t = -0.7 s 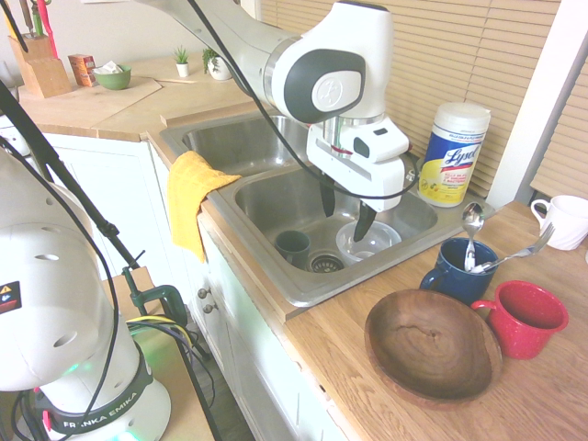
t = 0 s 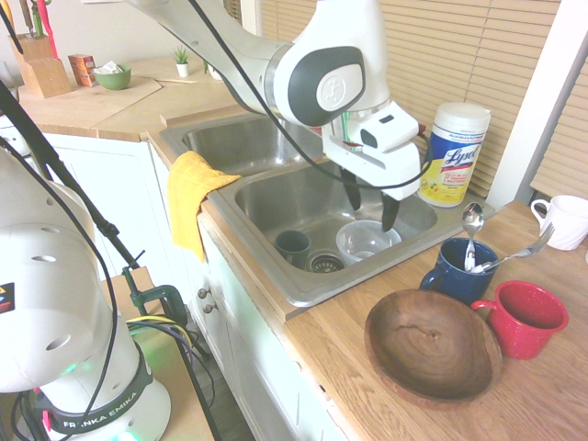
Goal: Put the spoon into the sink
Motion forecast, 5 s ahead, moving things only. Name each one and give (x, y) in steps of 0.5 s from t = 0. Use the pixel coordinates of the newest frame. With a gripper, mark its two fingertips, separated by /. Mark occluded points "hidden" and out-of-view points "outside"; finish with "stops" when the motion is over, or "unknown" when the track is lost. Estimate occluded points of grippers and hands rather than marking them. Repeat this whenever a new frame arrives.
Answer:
white-handled spoon: (470, 245) (470, 245) (470, 245) (470, 245) (470, 245) (470, 245) (468, 244) (467, 237) (466, 231) (465, 208) (434, 177)
white-handled fork: (509, 257) (509, 257) (509, 257) (509, 257) (509, 257) (509, 257) (508, 257) (496, 257) (483, 256) (472, 259) (487, 267)
gripper: (386, 222)/(357, 203) (432, 215)/(400, 198) (462, 213)/(431, 197) (481, 213)/(451, 198) (477, 221)/(451, 208) (474, 219)/(456, 210) (468, 217)/(465, 215) (473, 208)/(473, 208) (471, 191)/(471, 191) (470, 168)/(470, 168) (435, 130)/(435, 130)

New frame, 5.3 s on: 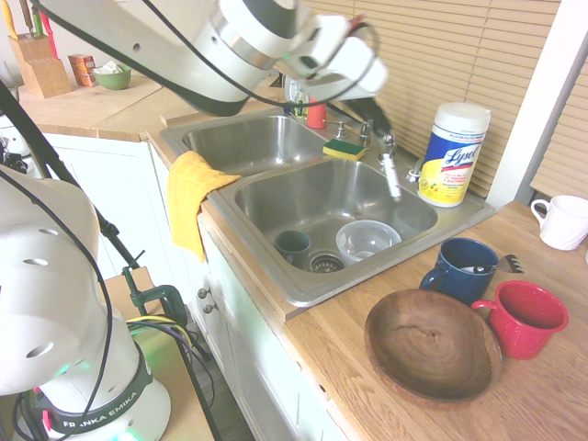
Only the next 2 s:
white-handled spoon: (388, 162) (339, 173) (333, 194) (330, 216) (328, 232)
gripper: (375, 123)/(375, 123) (326, 145)/(326, 145) (322, 203)/(322, 203) (326, 205)/(326, 205) (330, 204)/(328, 204)

